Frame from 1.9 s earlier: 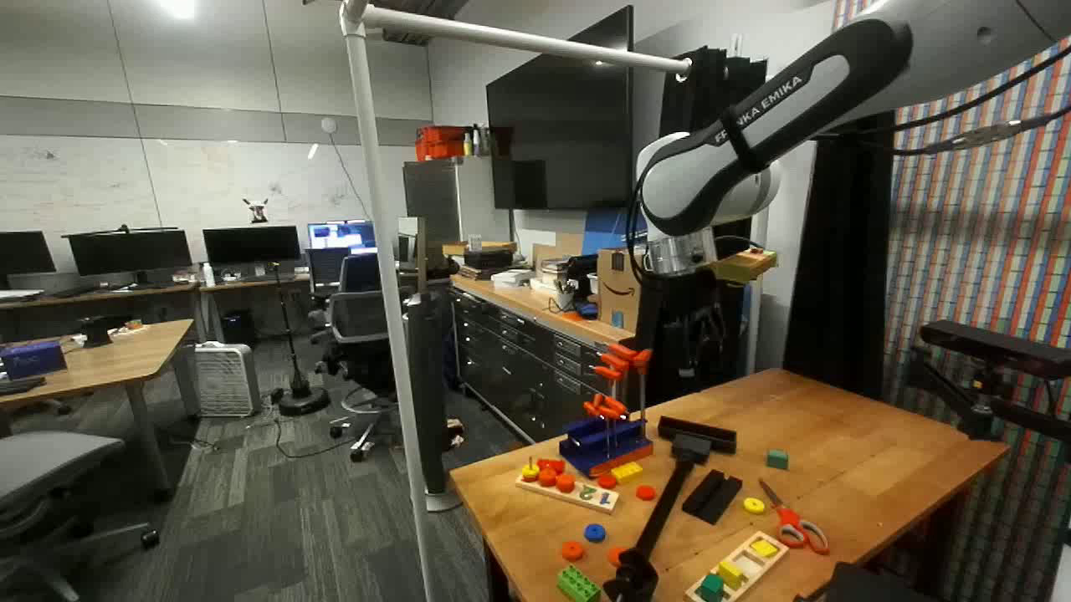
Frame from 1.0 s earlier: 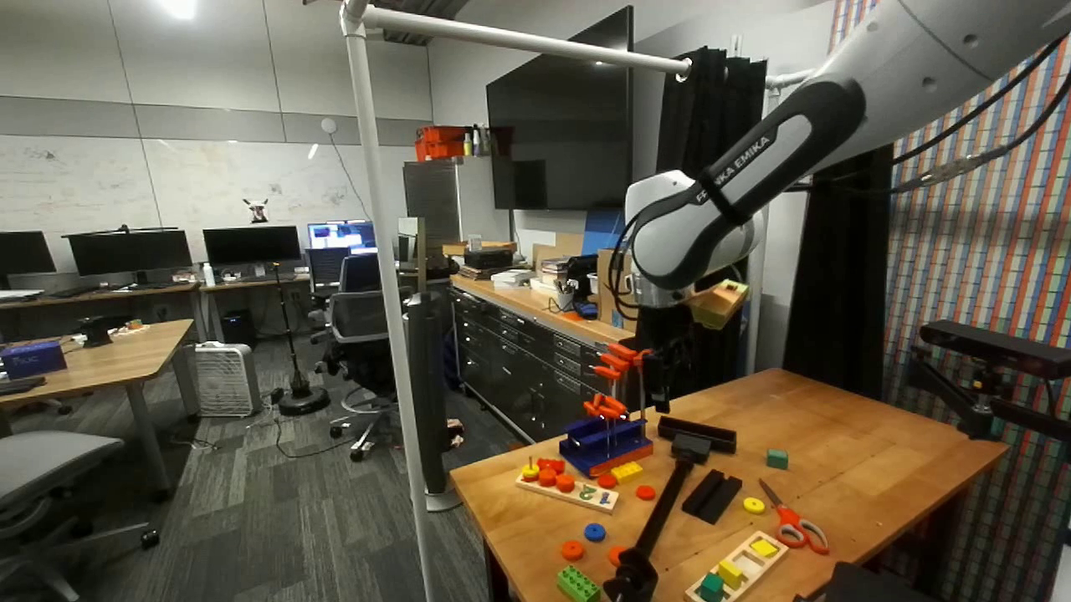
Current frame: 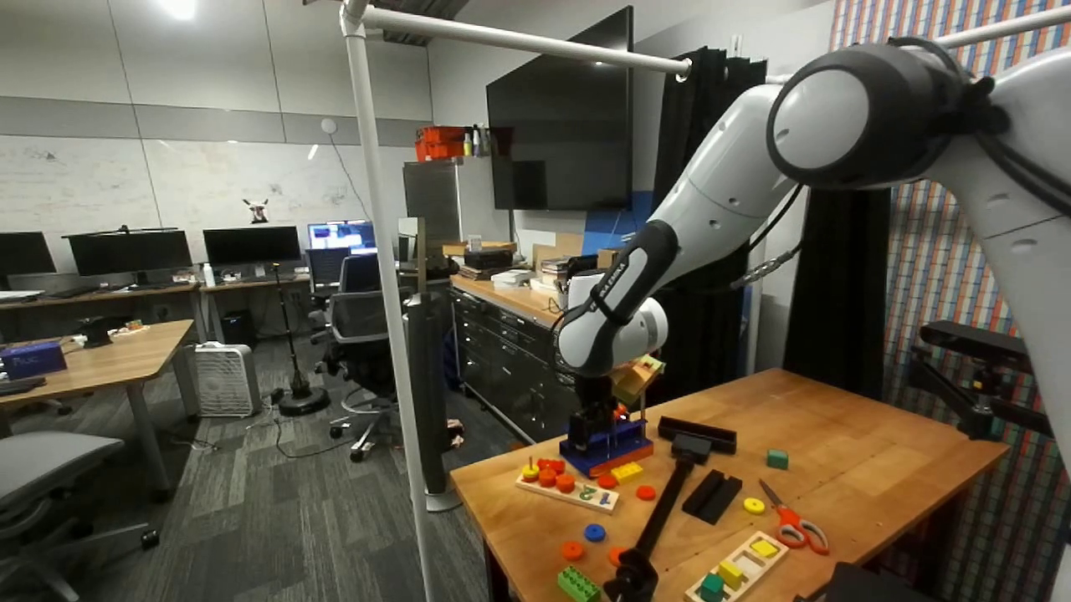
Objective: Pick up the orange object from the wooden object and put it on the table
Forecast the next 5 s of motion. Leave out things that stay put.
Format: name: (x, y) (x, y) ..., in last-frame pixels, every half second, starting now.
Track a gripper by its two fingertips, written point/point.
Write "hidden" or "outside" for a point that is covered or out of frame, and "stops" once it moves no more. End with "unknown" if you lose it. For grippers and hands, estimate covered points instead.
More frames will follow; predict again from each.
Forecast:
gripper: (606, 433)/(586, 456) (587, 439)/(568, 462) (586, 449)/(568, 470) (582, 453)/(563, 473) (577, 456)/(558, 475) (572, 469)/(554, 489) (572, 474)/(554, 493) (569, 474)/(552, 494) (566, 468)/(550, 491) stops

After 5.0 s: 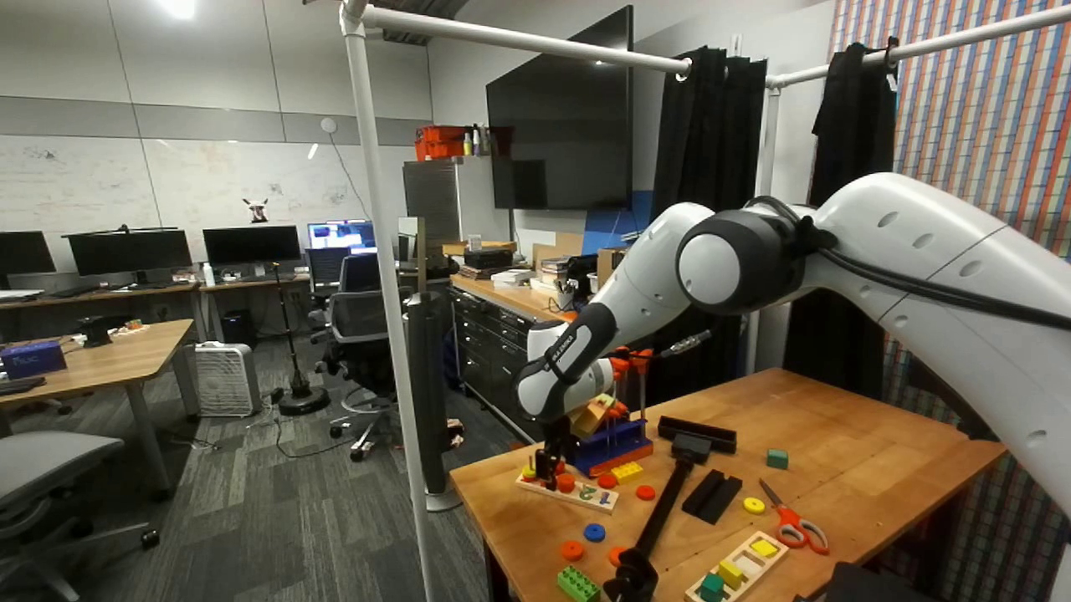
orange ring stack: (566, 483) (567, 482) (564, 474) (558, 465) (546, 497) (551, 517) (552, 531) stops
gripper: (570, 464)/(553, 488) (567, 475)/(559, 486) (566, 472)/(558, 483) (559, 458)/(550, 468) (545, 491)/(536, 502) (551, 515)/(542, 527) (551, 528)/(543, 541) (553, 525)/(541, 544) (555, 507)/(536, 537) (547, 446)/(522, 475) (588, 375)/(553, 398)

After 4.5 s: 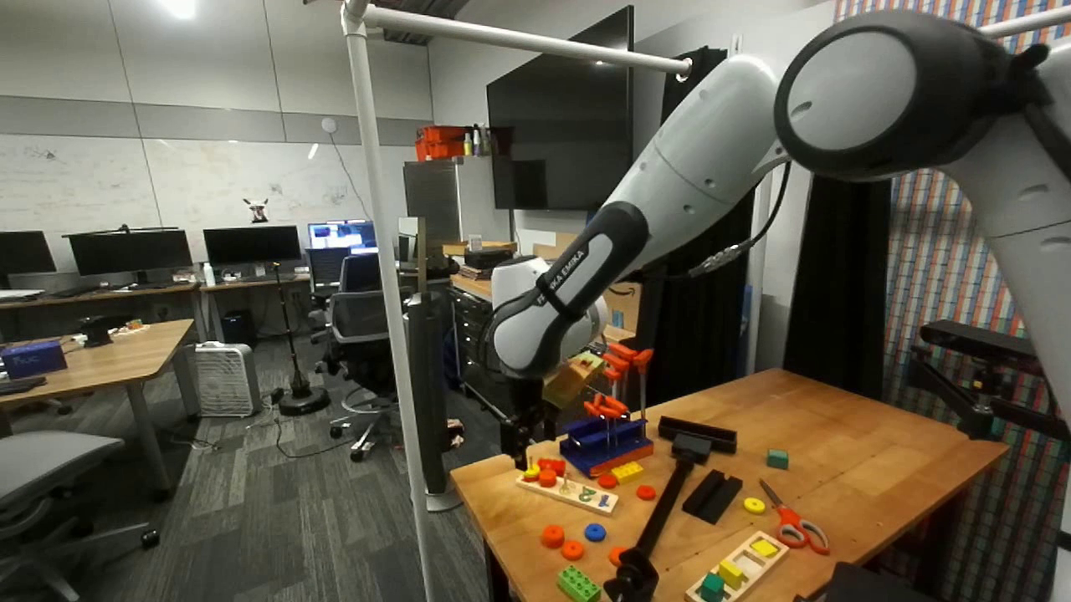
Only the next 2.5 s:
gripper: (549, 441)/(523, 469) (591, 371)/(556, 394) (651, 350)/(611, 369) (670, 372)/(636, 391) (678, 374)/(648, 394) (681, 374)/(651, 394)

